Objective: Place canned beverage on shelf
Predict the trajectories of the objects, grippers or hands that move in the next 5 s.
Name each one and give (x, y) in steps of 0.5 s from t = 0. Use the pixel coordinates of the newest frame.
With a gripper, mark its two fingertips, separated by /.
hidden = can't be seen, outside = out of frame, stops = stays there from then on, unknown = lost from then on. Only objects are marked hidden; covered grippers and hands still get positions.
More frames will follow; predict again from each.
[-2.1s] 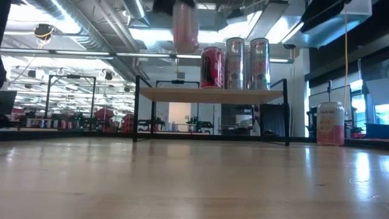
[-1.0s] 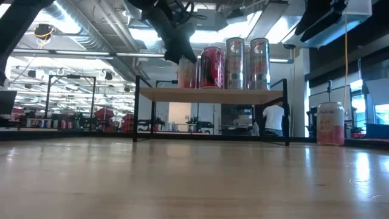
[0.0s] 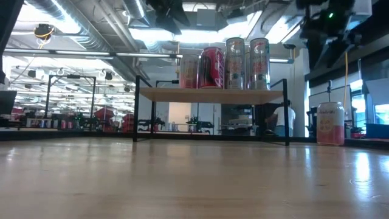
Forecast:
pink and white Spindrift can: (331, 123) (331, 123) (331, 123) (331, 119) (331, 113) (333, 76) (320, 48) (298, 29) (274, 75) (263, 109) (259, 114)
robot's left gripper: (182, 35)/(190, 27) (186, 33)/(193, 24) (187, 32)/(193, 24) (187, 32)/(194, 23) (188, 31)/(195, 22) (194, 26)/(202, 12) outside outside outside outside outside
robot's right gripper: (310, 68)/(327, 67) (319, 95)/(338, 88) (313, 106)/(334, 99) (320, 118)/(342, 113) (321, 106)/(336, 103) (329, 68)/(342, 72) (330, 29)/(329, 46) (301, 11)/(295, 33) (266, 63)/(263, 74) (256, 99)/(253, 102) (268, 69)/(259, 81)

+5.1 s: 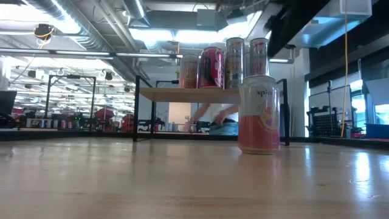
pink and white Spindrift can: (259, 114) (259, 114) (259, 114) (260, 106) (261, 99) (218, 24) (188, 44) (186, 56) (188, 63) stops
robot's left gripper: outside (227, 10)/outside (241, 68)/(269, 50) (247, 98)/(276, 86) (251, 79)/(271, 66) (214, 3)/outside (190, 29)/(197, 21) (190, 54)/(195, 47) (192, 57)/(197, 50) (193, 53)/(198, 45) (191, 54)/(197, 45)
robot's right gripper: (280, 46)/(267, 62) outside/(322, 22) (355, 1)/(333, 32) (358, 2)/(335, 33) (359, 2)/(335, 33) (345, 7)/(327, 34) (320, 9)/(313, 33) (316, 10)/(314, 35) (311, 9)/(311, 34) (311, 9)/(311, 35) (308, 12)/(310, 36)

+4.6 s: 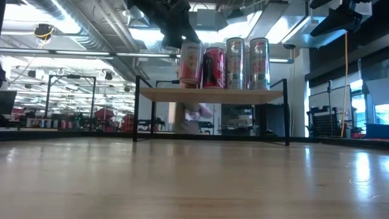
robot's left gripper: (193, 51)/(199, 43) (191, 55)/(196, 47) (190, 57)/(196, 50) (191, 49)/(199, 41) (200, 14)/outside outside outside outside outside (112, 31)/(111, 29) (98, 44)/(95, 42)
robot's right gripper: (311, 9)/(311, 34) (307, 14)/(308, 38) (305, 15)/(307, 39) (304, 12)/(306, 38) (303, 9)/(304, 36) outside/(302, 4) (332, 8)/(330, 11) (335, 10)/(330, 15) (329, 13)/(324, 18) (334, 7)/(329, 12) (334, 9)/(328, 14)

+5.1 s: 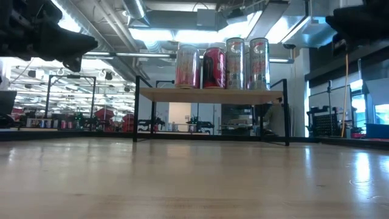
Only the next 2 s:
robot's right gripper: (334, 13)/(327, 18) (325, 43)/(320, 47) stops

